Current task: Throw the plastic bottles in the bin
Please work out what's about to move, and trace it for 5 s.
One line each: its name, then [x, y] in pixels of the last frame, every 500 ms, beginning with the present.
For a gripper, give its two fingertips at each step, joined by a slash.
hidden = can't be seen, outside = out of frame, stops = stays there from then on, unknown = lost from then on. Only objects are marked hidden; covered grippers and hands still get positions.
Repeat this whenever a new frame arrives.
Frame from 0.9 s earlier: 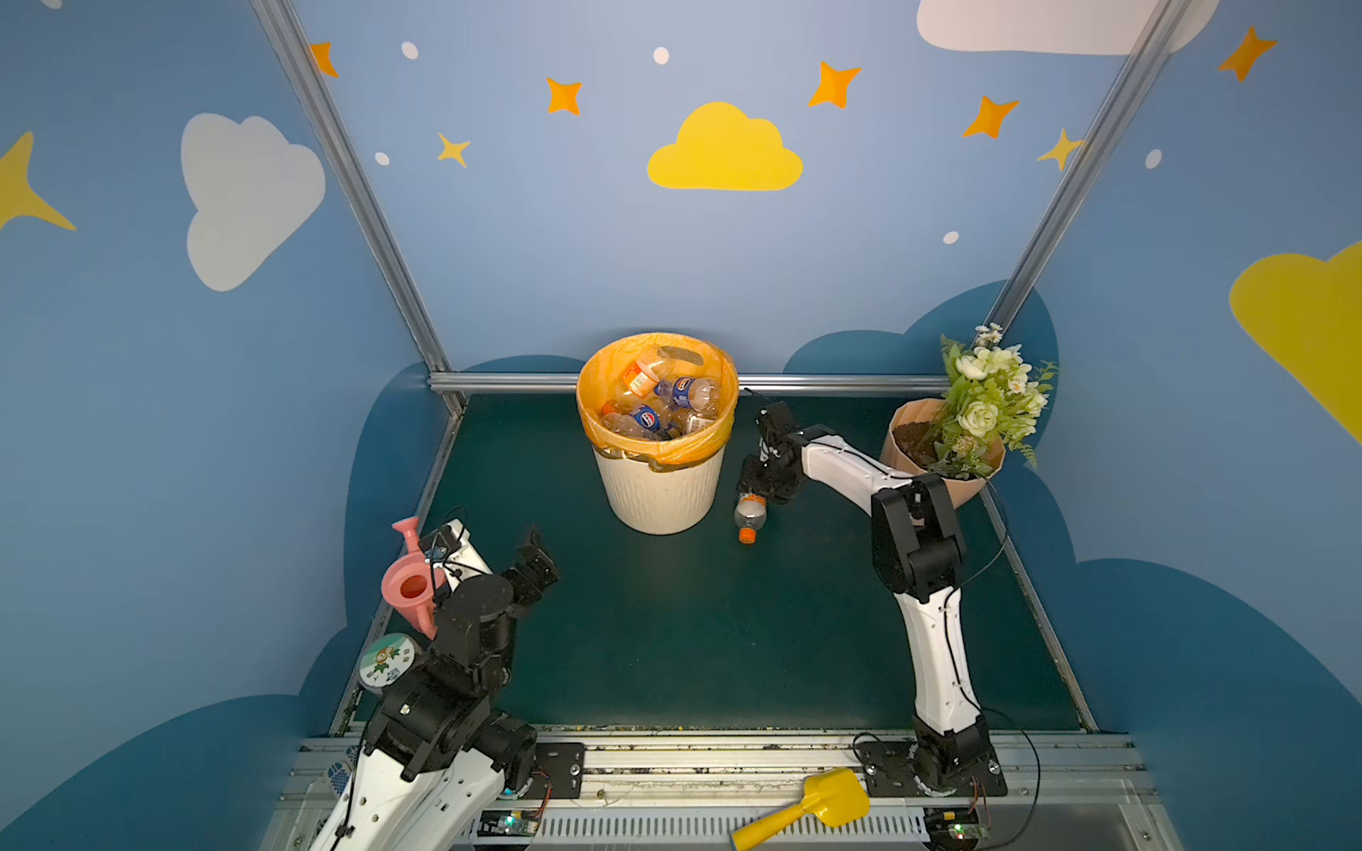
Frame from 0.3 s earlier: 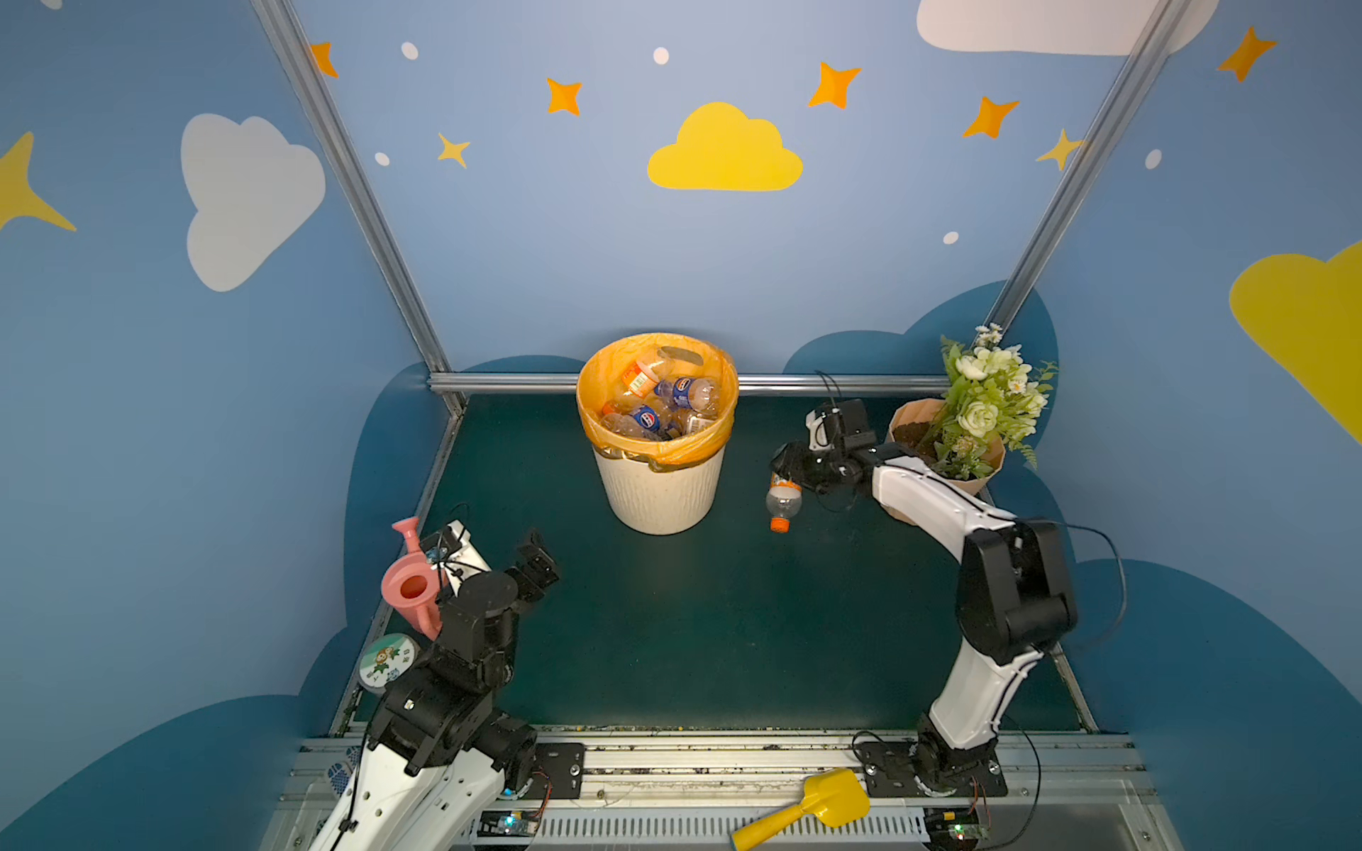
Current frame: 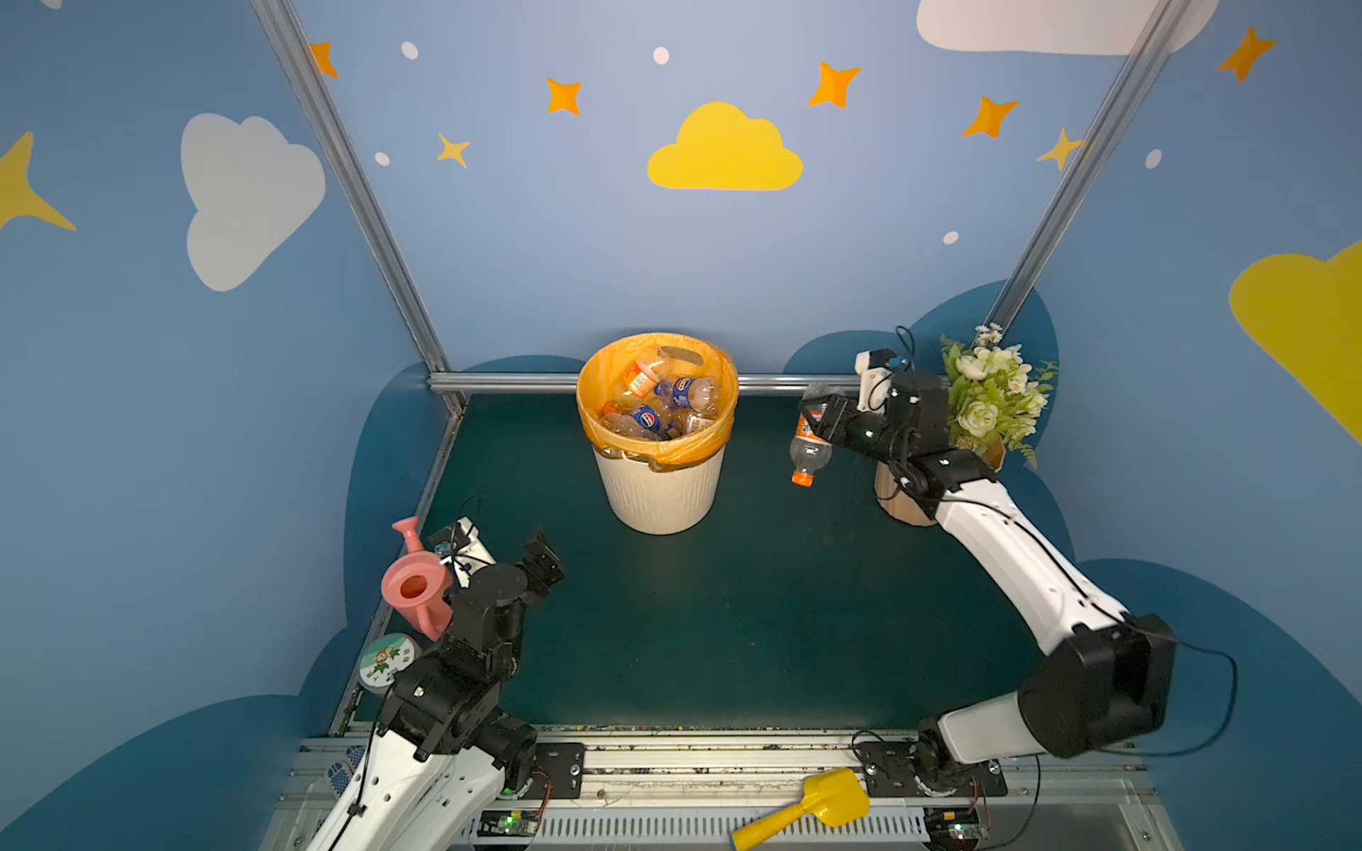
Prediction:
clear bottle with orange cap: [811, 436] [740, 371] [658, 391] [645, 415] stops
left gripper: [538, 534]/[562, 568] [553, 531]/[575, 565] [565, 526]/[584, 563] [559, 523]/[576, 560] [558, 534]/[571, 564] [552, 540]/[563, 566] [546, 537]/[557, 562] [548, 528]/[560, 553] [551, 519]/[563, 544] stops
right gripper: [802, 406]/[821, 436] [724, 341]/[751, 378] [687, 329]/[719, 371] [817, 349]/[840, 404] [848, 466]/[856, 501] [863, 533]/[864, 556] stops

